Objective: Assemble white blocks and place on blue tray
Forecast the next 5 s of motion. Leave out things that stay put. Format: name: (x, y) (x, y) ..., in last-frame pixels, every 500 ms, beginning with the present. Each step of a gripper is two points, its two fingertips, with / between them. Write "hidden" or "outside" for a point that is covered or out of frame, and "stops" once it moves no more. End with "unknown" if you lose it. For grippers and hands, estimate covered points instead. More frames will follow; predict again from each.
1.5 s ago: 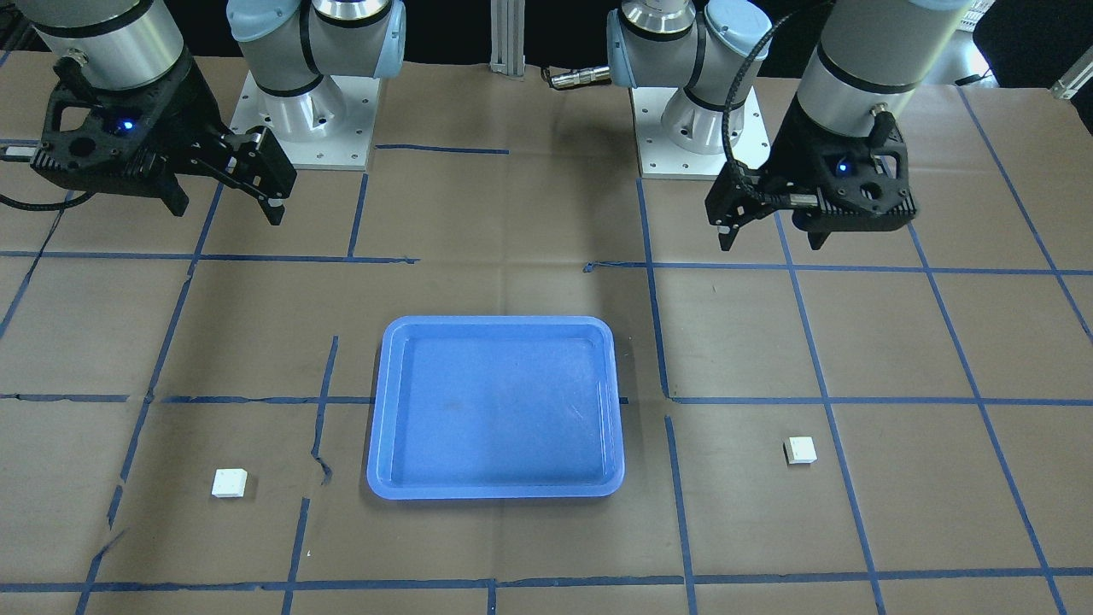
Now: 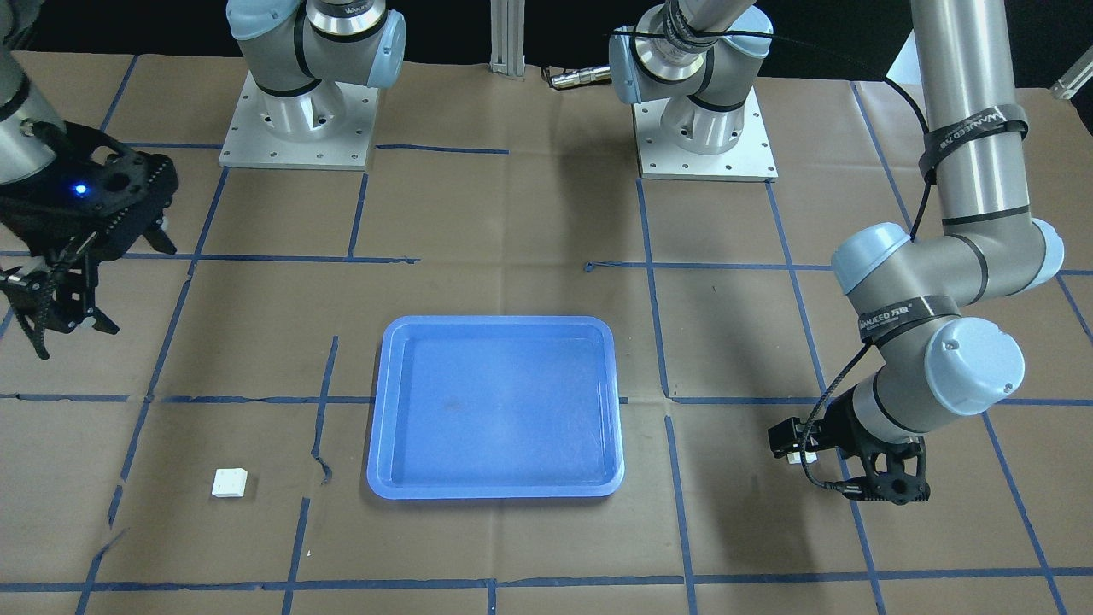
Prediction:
white block: (799, 451) (799, 451) (792, 450) (770, 448) (666, 420) (562, 393) (527, 384) stops
white block: (229, 483) (229, 483) (229, 483) (229, 483) (229, 483) (229, 483) (229, 483) (220, 483) (207, 483) (225, 473) (304, 441)
robot's left gripper: (837, 452)/(776, 451) (820, 447)/(764, 445) (807, 450)/(784, 449) (776, 446)/(751, 443) (605, 410)/(584, 396) (543, 392)/(534, 370) (532, 395)/(529, 373) (529, 395)/(527, 373) (528, 405)/(520, 357) (560, 389)/(535, 334) (663, 316)/(600, 278)
robot's right gripper: (170, 255)/(115, 327) (97, 317)/(66, 395) (157, 397)/(141, 473) (202, 432)/(190, 504) (211, 447)/(199, 517) (224, 446)/(213, 513) (230, 462)/(222, 506) (225, 481)/(220, 507) (212, 484)/(207, 510) (202, 455)/(194, 483) (274, 403)/(269, 429)

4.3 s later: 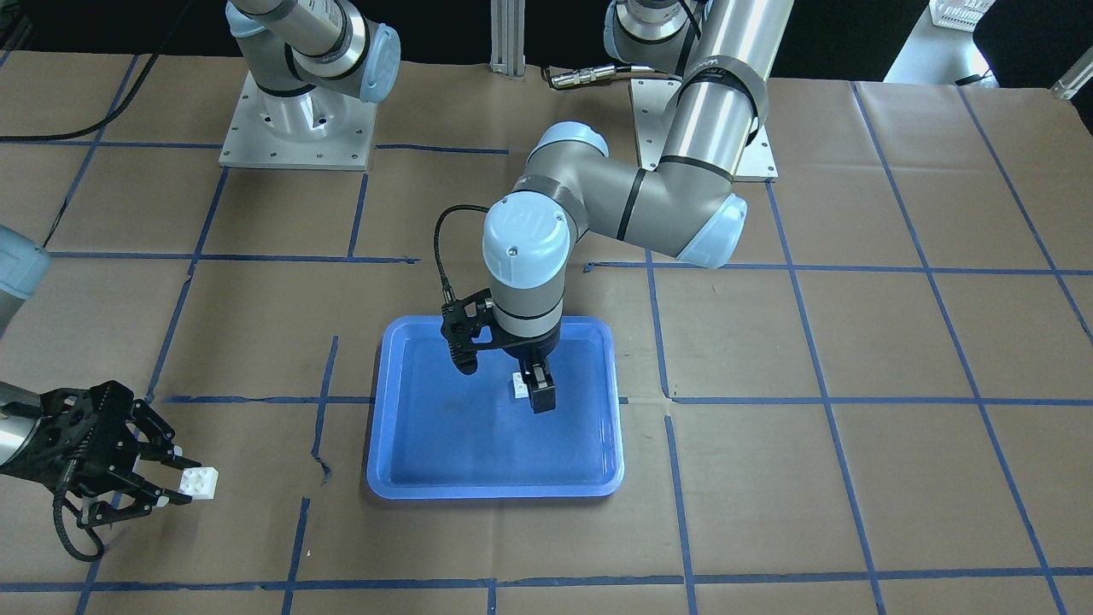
white block: (198, 483) (278, 451) (357, 419) (428, 397) (483, 395) (491, 393) (499, 391) stops
robot's left gripper: (538, 401)/(522, 345) (631, 342)/(580, 295) (696, 266)/(619, 246) (709, 227)/(626, 217) (726, 224)/(642, 216) (733, 216)/(649, 209) (735, 205)/(652, 199) (728, 176)/(649, 170) stops
robot's right gripper: (199, 470)/(191, 498) (242, 418)/(235, 445) (341, 388)/(337, 412) (431, 387)/(427, 410) (480, 385)/(477, 406) (492, 383)/(490, 404) (495, 381)/(493, 402) (495, 380)/(493, 400) stops

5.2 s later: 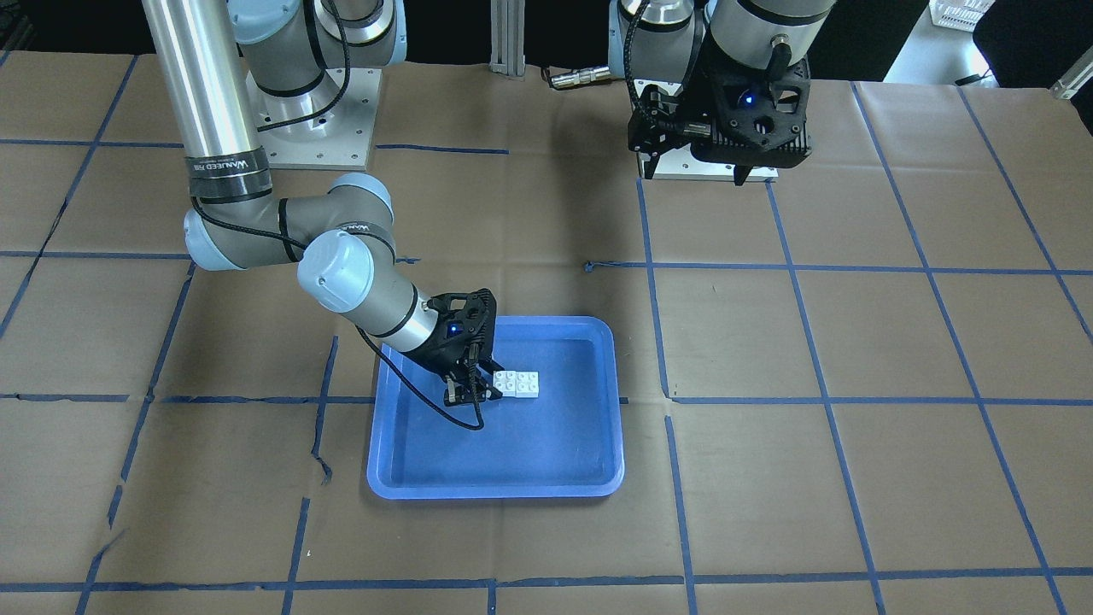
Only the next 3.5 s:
robot's right gripper: (500, 373)/(498, 395) (500, 368)/(497, 399) (500, 365)/(493, 405) (475, 353)/(447, 410) (408, 332)/(344, 375) (328, 248)/(243, 258) (295, 199)/(206, 197) (283, 195)/(193, 191)

